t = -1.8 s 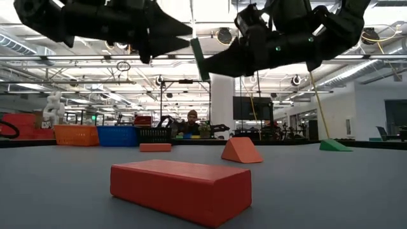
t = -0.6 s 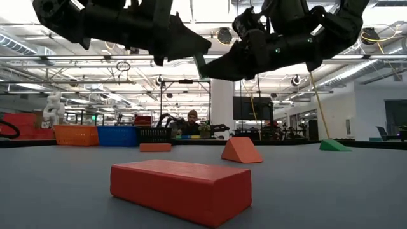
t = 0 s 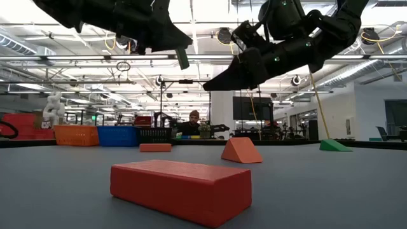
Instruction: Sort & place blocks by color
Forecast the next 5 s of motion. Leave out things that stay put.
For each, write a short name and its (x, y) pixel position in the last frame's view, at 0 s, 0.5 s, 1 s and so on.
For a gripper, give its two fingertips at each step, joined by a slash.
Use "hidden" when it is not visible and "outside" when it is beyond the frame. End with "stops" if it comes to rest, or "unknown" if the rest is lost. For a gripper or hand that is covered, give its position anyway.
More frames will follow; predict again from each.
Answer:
green rectangular block: (180, 51) (162, 82) (159, 114) hidden hidden hidden hidden hidden hidden hidden hidden
robot's left gripper: (188, 46)/(191, 43) (167, 80)/(172, 80) (160, 102)/(167, 101) (160, 94)/(177, 89) (177, 81)/(185, 68) (181, 68)/(186, 59) (180, 67)/(186, 59) (179, 70)/(185, 62) (178, 71)/(185, 63) (178, 73)/(184, 66) (176, 78)/(182, 71)
robot's right gripper: (205, 87)/(206, 88) (204, 82)/(205, 83) (201, 76)/(203, 78) (206, 91)/(208, 90) (227, 121)/(230, 119) (238, 112)/(240, 111) (234, 143)/(240, 141) (227, 143)/(234, 141) (230, 144)/(236, 143) (233, 146)/(233, 146) (227, 131)/(229, 130)

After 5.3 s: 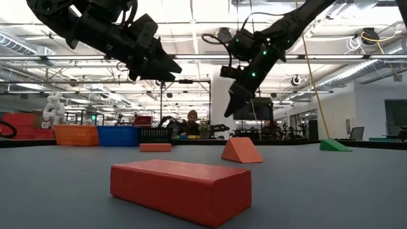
small green block: hidden hidden hidden hidden hidden (193, 109) (182, 92) (176, 78) (170, 63) (163, 73) hidden
robot's left gripper: (175, 78)/(181, 72) (175, 79)/(181, 72) (175, 79)/(181, 73) (175, 80)/(180, 74) (175, 80)/(181, 73) (173, 82)/(175, 81) (174, 78)/(169, 85) (188, 66)/(185, 78) (186, 72)/(184, 77) (174, 79)/(175, 83) (169, 92)/(173, 92)
robot's right gripper: (228, 117)/(230, 115) (240, 144)/(241, 142) (233, 142)/(234, 139) (238, 145)/(239, 143) (236, 145)/(236, 144) (199, 110)/(199, 112) (181, 85)/(181, 89) (179, 69)/(178, 77) (180, 65)/(179, 75) (178, 67)/(179, 88) (177, 60)/(175, 83)

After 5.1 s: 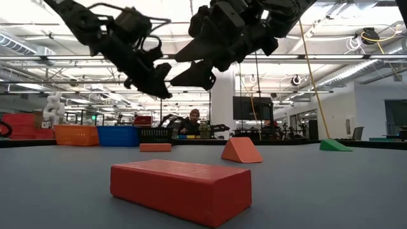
green triangular block: (334, 146) (334, 146) (334, 146) (334, 146) (334, 146) (334, 146) (333, 146) (332, 146) (291, 125) (236, 104) (202, 101)
robot's left gripper: (167, 98)/(170, 98) (163, 106)/(166, 105) (160, 108)/(173, 103) (179, 83)/(181, 70) (188, 62)/(190, 50) (193, 57)/(194, 45) (195, 52)/(196, 41) (194, 56)/(196, 46) (192, 61)/(194, 53) (190, 63)/(194, 57) (185, 58)/(189, 51)
robot's right gripper: (178, 59)/(174, 82) (175, 59)/(173, 80) (180, 66)/(176, 86) (197, 95)/(196, 111) (251, 136)/(252, 144) (315, 131)/(328, 127) (316, 147)/(335, 144) (330, 150)/(336, 148) (284, 131)/(289, 132) (228, 92)/(232, 97) (181, 87)/(185, 92)

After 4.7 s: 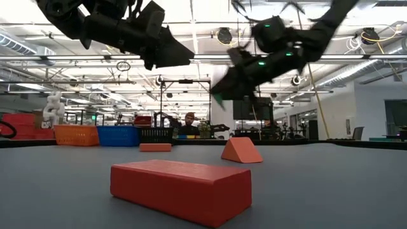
green triangular block: (218, 99) (192, 102) (171, 109) (169, 123) hidden hidden hidden hidden hidden hidden hidden
orange rectangular block: (155, 148) (155, 148) (155, 148) (155, 148) (155, 148) (155, 148) (155, 148) (155, 148) (155, 148) (153, 142) (153, 111)
robot's left gripper: (190, 62)/(194, 56) (175, 54)/(178, 47) (168, 49)/(170, 39) (167, 50)/(168, 41) (165, 54)/(166, 45) (164, 48)/(164, 38) (152, 32)/(150, 20) (150, 33)/(147, 20) (148, 37)/(144, 25) (143, 46)/(139, 37) (143, 54)/(142, 49)
robot's right gripper: (211, 93)/(215, 98) (173, 90)/(176, 95) (166, 103)/(169, 107) (165, 102)/(171, 109) (162, 98)/(168, 108) (158, 119)/(160, 122) (159, 135)/(160, 135) (165, 147)/(166, 146) (167, 154)/(168, 153) (167, 150)/(169, 150) (164, 108)/(166, 106)

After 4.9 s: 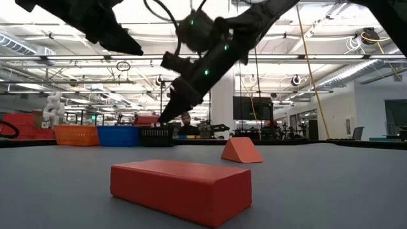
orange rectangular block: (151, 120) (155, 80) (150, 68) (152, 70) (156, 78) (162, 80) (173, 75) (183, 63) (180, 58) (179, 55) (164, 56)
robot's left gripper: (143, 54)/(141, 49) (147, 51)/(151, 40) (145, 62)/(150, 52) (143, 73)/(149, 65) (136, 78)/(138, 77) (141, 88)/(140, 99) (155, 75)/(156, 88) (171, 59)/(172, 71) (177, 46)/(179, 56) (179, 50)/(179, 53) (164, 54)/(166, 57)
robot's right gripper: (163, 120)/(166, 118) (164, 82)/(168, 76) (158, 70)/(162, 64) (154, 64)/(159, 58) (161, 75)/(166, 69) (162, 82)/(168, 79) (181, 72)/(185, 75) (188, 54)/(190, 62) (188, 50)/(189, 58) (187, 44)/(188, 54) (187, 42)/(188, 57)

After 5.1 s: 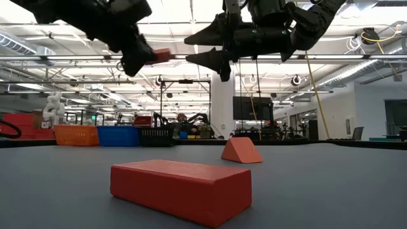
orange rectangular block: (156, 57) (126, 96) (91, 110) hidden hidden hidden hidden hidden hidden hidden hidden
robot's left gripper: (156, 55)/(157, 58) (126, 94)/(128, 95) (91, 109)/(94, 110) (88, 115)/(103, 116) (84, 98)/(95, 89) (23, 79)/(27, 63) outside outside outside outside outside
robot's right gripper: (187, 44)/(188, 59) (189, 32)/(189, 50) (203, 11)/(200, 31) (221, 1)/(216, 22) outside/(237, 14) outside/(241, 14) stops

